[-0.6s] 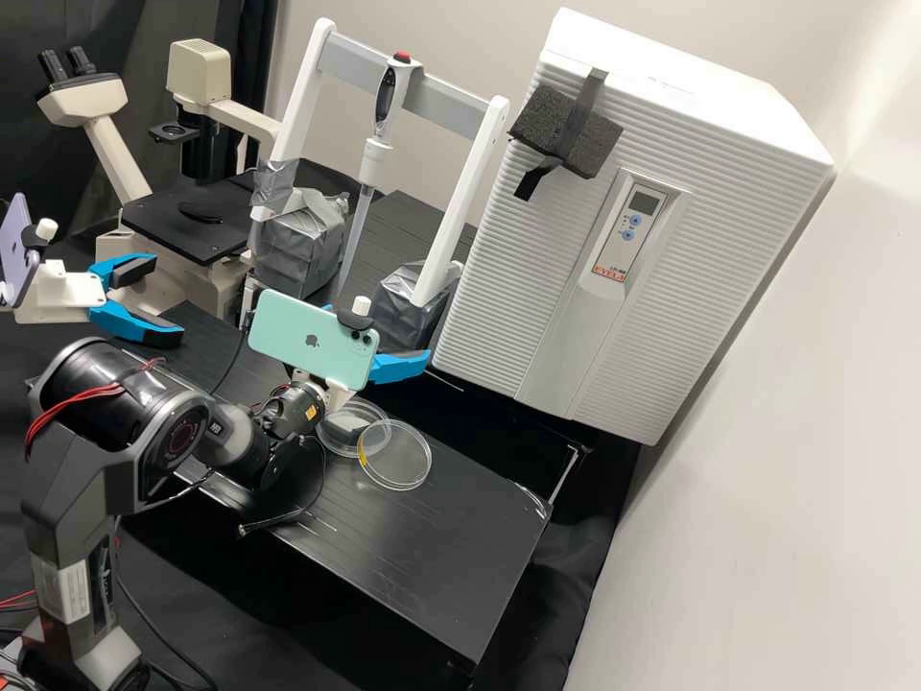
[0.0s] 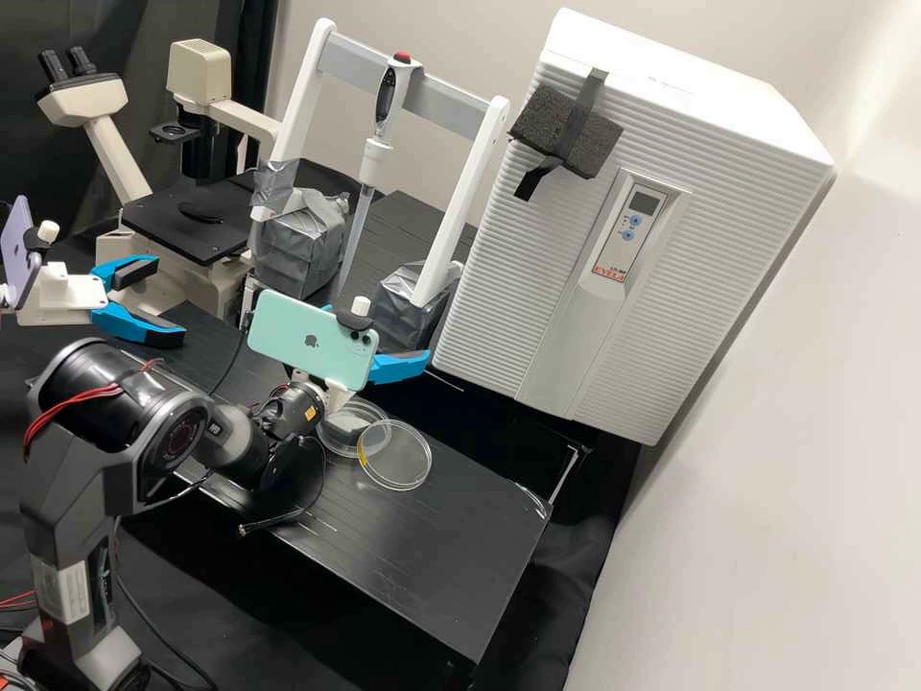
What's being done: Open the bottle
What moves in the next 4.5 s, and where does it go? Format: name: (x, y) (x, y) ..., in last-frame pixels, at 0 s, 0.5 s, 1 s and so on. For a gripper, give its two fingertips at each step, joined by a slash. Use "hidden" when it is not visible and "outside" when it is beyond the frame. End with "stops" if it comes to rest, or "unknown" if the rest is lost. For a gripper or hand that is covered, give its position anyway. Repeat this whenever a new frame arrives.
robot's right gripper: (430, 359)/(317, 304) (377, 325)/(248, 276) (345, 333)/(216, 297) (308, 318)/(275, 308) (312, 319)/(278, 309) (314, 317)/(281, 307) (319, 319)/(286, 308) (325, 321)/(292, 310) (325, 321)/(292, 310) (328, 296)/(294, 285)

